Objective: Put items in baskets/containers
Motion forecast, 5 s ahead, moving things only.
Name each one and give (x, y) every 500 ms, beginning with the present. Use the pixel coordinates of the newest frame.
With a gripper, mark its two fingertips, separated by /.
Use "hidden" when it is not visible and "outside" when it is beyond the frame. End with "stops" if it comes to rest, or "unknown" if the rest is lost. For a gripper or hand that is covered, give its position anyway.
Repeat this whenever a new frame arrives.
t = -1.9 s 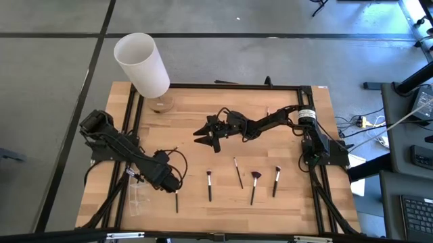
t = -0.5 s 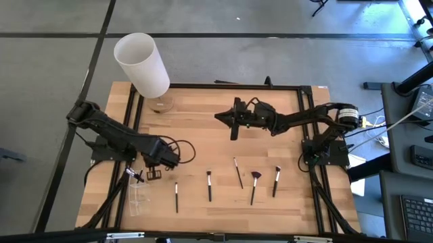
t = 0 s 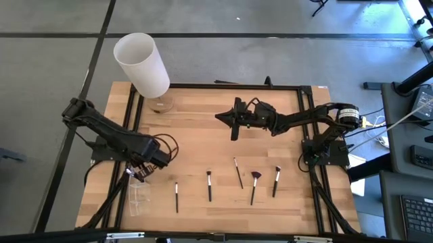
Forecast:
robot's left gripper: (133, 161)/(133, 161) (126, 168)/(126, 168) (165, 150)/(165, 150) (198, 148)/(201, 151) (199, 144)/(203, 147) (195, 145)/(199, 149) (191, 149)/(195, 152) stops
robot's right gripper: (215, 116)/(215, 116) (215, 116)/(215, 116) (230, 126)/(230, 126) (268, 141)/(268, 141) (263, 144)/(267, 140) (240, 164)/(244, 160) (234, 166)/(237, 162) (239, 171)/(242, 168) (239, 168)/(239, 167) (223, 155)/(223, 155) (234, 166)/(235, 164)

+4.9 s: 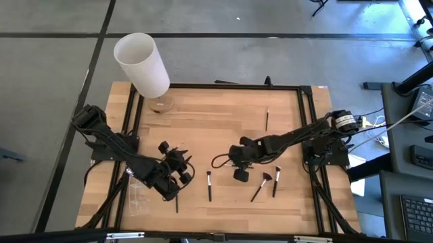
thin angled makeup brush: (237, 166) (237, 166) (237, 165) (233, 157) (231, 152) (231, 155) (231, 157) (219, 162) (188, 173) (158, 183) (140, 194)
robot's left gripper: (189, 151)/(192, 155) (191, 148)/(194, 153) (191, 150)/(193, 154) (191, 151)/(194, 155) (205, 155)/(209, 162) (218, 152)/(223, 163) (228, 145)/(232, 156) (230, 150)/(230, 152) (206, 155)/(207, 156) (159, 173)/(159, 173) (142, 176)/(142, 177)
robot's right gripper: (234, 163)/(234, 162) (236, 168)/(236, 165) (238, 167)/(238, 167) (234, 160)/(234, 159) (226, 154)/(226, 154) (229, 158)/(229, 157) (231, 158)/(231, 157) (231, 158)/(231, 157) (233, 153)/(233, 149) stops

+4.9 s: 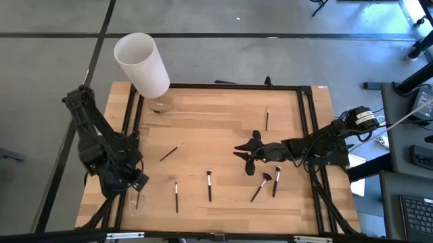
thin angled makeup brush: (139, 194) (140, 197) (141, 200) (143, 201) stops
robot's left gripper: (144, 179)/(144, 179) (142, 182)/(143, 182) (143, 189)/(144, 190) (136, 191)/(140, 194) (160, 173)/(162, 175) (177, 152)/(180, 156) (183, 144)/(185, 149) (180, 144)/(183, 148) (175, 146)/(177, 150) (175, 148)/(175, 148) (174, 152)/(175, 153)

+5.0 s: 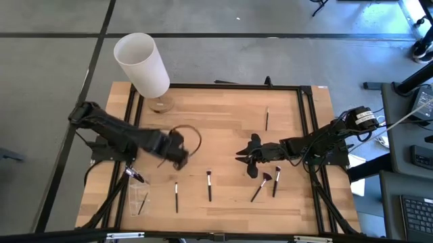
thin black makeup brush: (167, 157) (159, 171) (151, 185) (144, 197) (144, 199) (142, 202) stops
fine-tipped makeup brush: (267, 119) (267, 119) (267, 119) (267, 119) (267, 119) (267, 119) (267, 119) (267, 119) (269, 120) (270, 122) (255, 131)
robot's left gripper: (174, 152)/(175, 153) (160, 175)/(161, 175) (157, 184)/(157, 185) (149, 194)/(149, 195) (147, 197)/(147, 198) (144, 195)/(146, 199) (156, 171)/(160, 176) (180, 142)/(184, 146) (181, 139)/(185, 142) (181, 140)/(185, 143) (189, 141)/(192, 145)
robot's right gripper: (236, 159)/(236, 154) (236, 159)/(237, 155) (237, 157)/(238, 153) (236, 153)/(238, 149) (236, 152)/(238, 149) (236, 153)/(238, 149) (249, 138)/(252, 135) (266, 115)/(270, 113) (267, 118)/(271, 117) (269, 125)/(269, 125) (254, 131)/(254, 131)

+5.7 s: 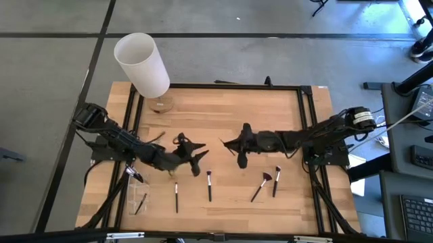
fine-tipped makeup brush: (227, 147) (217, 153) (214, 156) (211, 158) (179, 164) (152, 192) (140, 203) (137, 205) stops
robot's left gripper: (206, 145)/(209, 151) (207, 148)/(208, 155) (210, 150)/(211, 157) (211, 155)/(211, 156) (196, 151)/(197, 152) (168, 177)/(169, 177) (146, 186)/(146, 187) (145, 188)/(147, 190) (142, 185)/(146, 189) (151, 173)/(155, 177) (155, 181)/(160, 186)
robot's right gripper: (225, 145)/(225, 144) (216, 153)/(216, 152) (210, 159)/(210, 158) (210, 159)/(210, 158) (213, 157)/(214, 151) stops

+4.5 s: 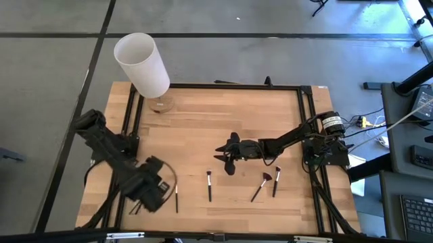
fine-tipped makeup brush: (137, 205) (137, 205) (136, 204) (136, 203) (139, 201) (145, 196) (141, 201) stops
robot's left gripper: (151, 173)/(155, 177) (155, 181)/(160, 186) (149, 183)/(154, 189) (148, 186)/(153, 192) (152, 190)/(152, 190) (155, 174)/(156, 174) (149, 182)/(150, 182) (151, 187)/(152, 188) (149, 190)/(150, 192) (154, 181)/(158, 184) (197, 170)/(202, 173)
robot's right gripper: (214, 157)/(215, 151) (214, 159)/(215, 153) (214, 159)/(215, 153) (214, 159)/(215, 153) (214, 159)/(215, 153) (214, 159)/(215, 153) (215, 159)/(216, 153) (215, 159)/(216, 153) (215, 159)/(216, 153) (216, 157)/(218, 151) (250, 141)/(254, 135)

